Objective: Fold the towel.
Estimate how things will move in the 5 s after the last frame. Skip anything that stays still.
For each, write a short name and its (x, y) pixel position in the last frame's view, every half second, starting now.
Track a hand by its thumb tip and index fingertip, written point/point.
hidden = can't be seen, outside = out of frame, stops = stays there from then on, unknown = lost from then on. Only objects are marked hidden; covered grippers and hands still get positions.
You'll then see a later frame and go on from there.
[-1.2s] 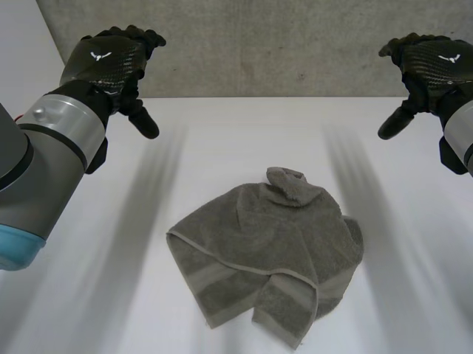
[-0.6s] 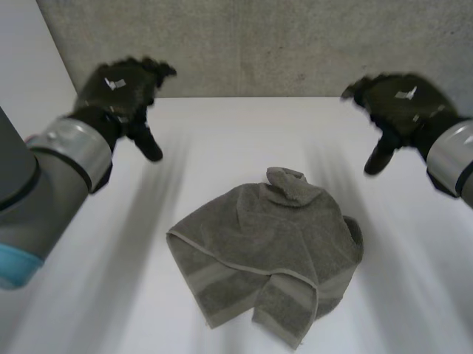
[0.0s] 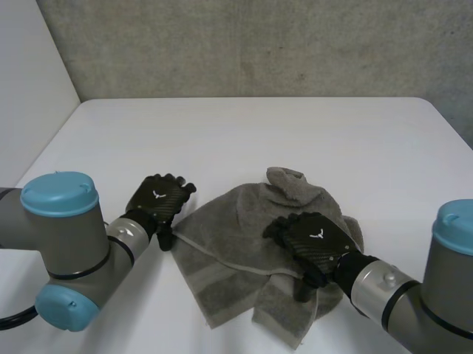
gray towel: (271, 248) (270, 245) (270, 241) (253, 86) (244, 89) (239, 141) (234, 171) (236, 171) (241, 172) (245, 171) (260, 134)
left robot hand: (166, 247)/(194, 190) (179, 243)/(205, 190) (191, 230)/(207, 200) outside outside outside (169, 193)/(181, 165) (170, 200)/(183, 171) (173, 212)/(186, 184) (165, 222)/(180, 204) (117, 132)/(133, 103)
right robot hand: (302, 297)/(266, 235) (319, 237)/(310, 219) (331, 220)/(321, 202) outside outside outside (339, 222)/(329, 191) (358, 205)/(350, 186) (397, 191)/(385, 173) (419, 183)/(408, 169) (452, 87)/(447, 72)

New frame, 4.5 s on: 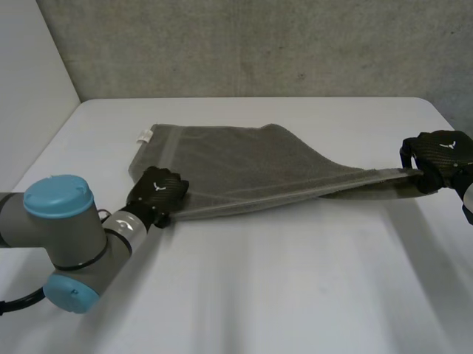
gray towel: (245, 171) (260, 134) (258, 145) (256, 109) (249, 148) (243, 175) (243, 167) (251, 173) (261, 183) (264, 187) (261, 188)
left robot hand: (165, 222)/(180, 204) (117, 132)/(133, 103) (110, 103)/(123, 75) (111, 95)/(120, 68) (121, 181)/(133, 153) (125, 219)/(136, 197) (106, 204)/(121, 181) (114, 189)/(127, 167) (129, 175)/(140, 155) (134, 177)/(146, 149) (133, 192)/(148, 146)
right robot hand: (419, 183)/(408, 169) (452, 87)/(447, 72) (432, 79)/(422, 62) (397, 84)/(382, 60) (379, 170)/(365, 150) (397, 203)/(386, 188) (408, 194)/(398, 178) (406, 179)/(395, 163) (401, 163)/(389, 145) (399, 170)/(387, 152) (400, 193)/(388, 174)

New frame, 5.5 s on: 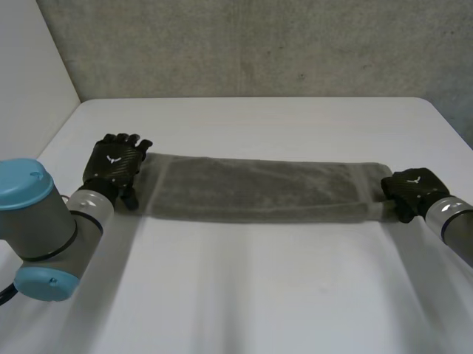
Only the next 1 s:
gray towel: (258, 190) (270, 197) (278, 201)
right robot hand: (400, 215)/(388, 196) (320, 187)/(304, 165) (272, 170)/(253, 146)

